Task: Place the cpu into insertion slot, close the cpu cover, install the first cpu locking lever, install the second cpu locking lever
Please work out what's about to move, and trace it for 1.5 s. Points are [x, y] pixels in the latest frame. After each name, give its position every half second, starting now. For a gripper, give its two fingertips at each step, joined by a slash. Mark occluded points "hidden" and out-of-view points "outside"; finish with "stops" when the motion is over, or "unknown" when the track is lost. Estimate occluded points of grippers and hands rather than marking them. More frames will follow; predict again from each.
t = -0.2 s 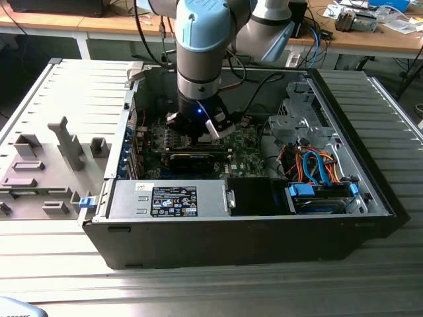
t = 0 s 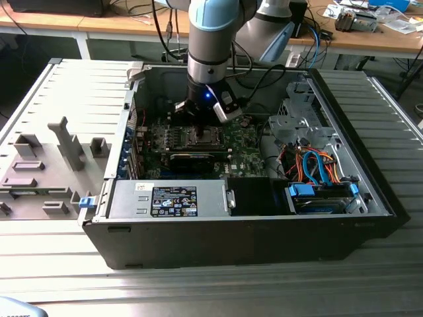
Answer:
gripper: [200, 136]/[200, 136] [201, 135]/[201, 135] [201, 131]/[201, 131] [202, 127]/[201, 127]

